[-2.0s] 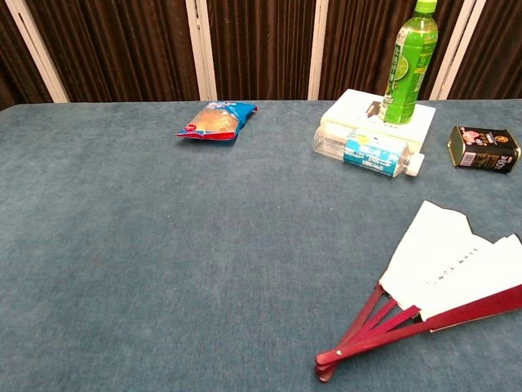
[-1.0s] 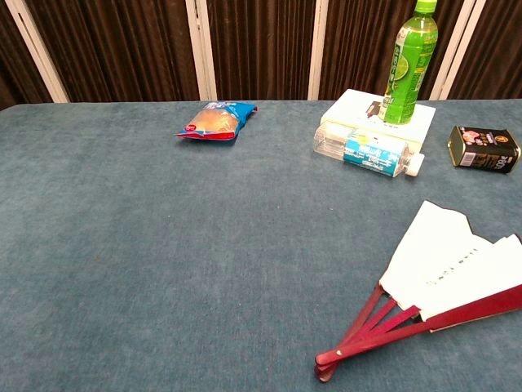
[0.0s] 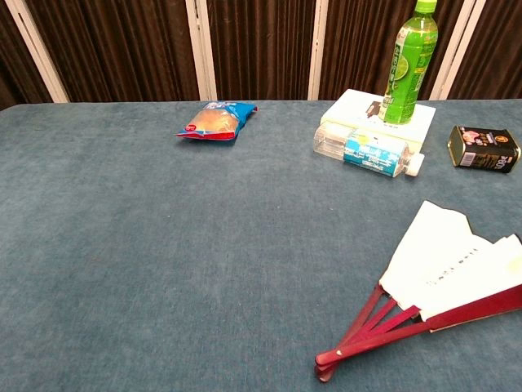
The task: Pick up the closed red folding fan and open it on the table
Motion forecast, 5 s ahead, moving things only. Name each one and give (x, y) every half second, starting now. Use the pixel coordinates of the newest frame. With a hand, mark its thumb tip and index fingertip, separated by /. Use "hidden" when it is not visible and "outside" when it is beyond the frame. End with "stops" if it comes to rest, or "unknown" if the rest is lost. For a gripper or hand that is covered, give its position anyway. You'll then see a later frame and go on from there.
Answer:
red and white folding fan: (440, 286) (440, 286) (440, 286) (440, 286) (438, 281) (440, 268) (445, 238) (426, 169) (348, 73) (264, 68) (232, 87)
left robot hand: outside outside outside outside outside outside outside outside outside (59, 217)/(80, 127) (141, 185)/(153, 105)
right robot hand: outside (515, 329)/(495, 288) (495, 330)/(475, 291) (472, 329)/(461, 300) (464, 316)/(461, 294) (470, 286)/(473, 266) (473, 236)/(483, 220) (443, 150)/(458, 134) (346, 48)/(359, 24) (260, 35)/(270, 7) (242, 40)/(255, 13)

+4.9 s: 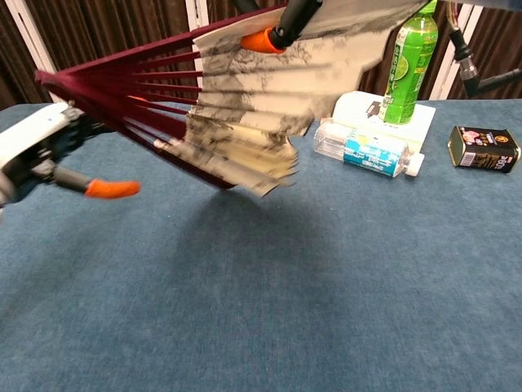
red and white folding fan: (232, 87) (228, 86) (220, 77) (218, 60) (228, 53) (233, 50) (236, 43) (250, 50) (256, 82) (242, 129) (231, 154)
left robot hand: (138, 187)/(148, 104) (156, 176)/(172, 112) (179, 174)/(193, 124) (193, 170)/(197, 129) (173, 147)/(168, 126) (142, 126)/(129, 112) (108, 111)/(91, 102) (102, 111)/(84, 104) (104, 121)/(89, 113) (106, 138)/(97, 128) (99, 162)/(96, 140)
right robot hand: (241, 42)/(255, 15) (242, 30)/(253, 5) (244, 13)/(253, 0) outside outside outside outside (406, 1)/(406, 0) (422, 52)/(426, 32) (470, 77)/(438, 37) (510, 66)/(471, 23)

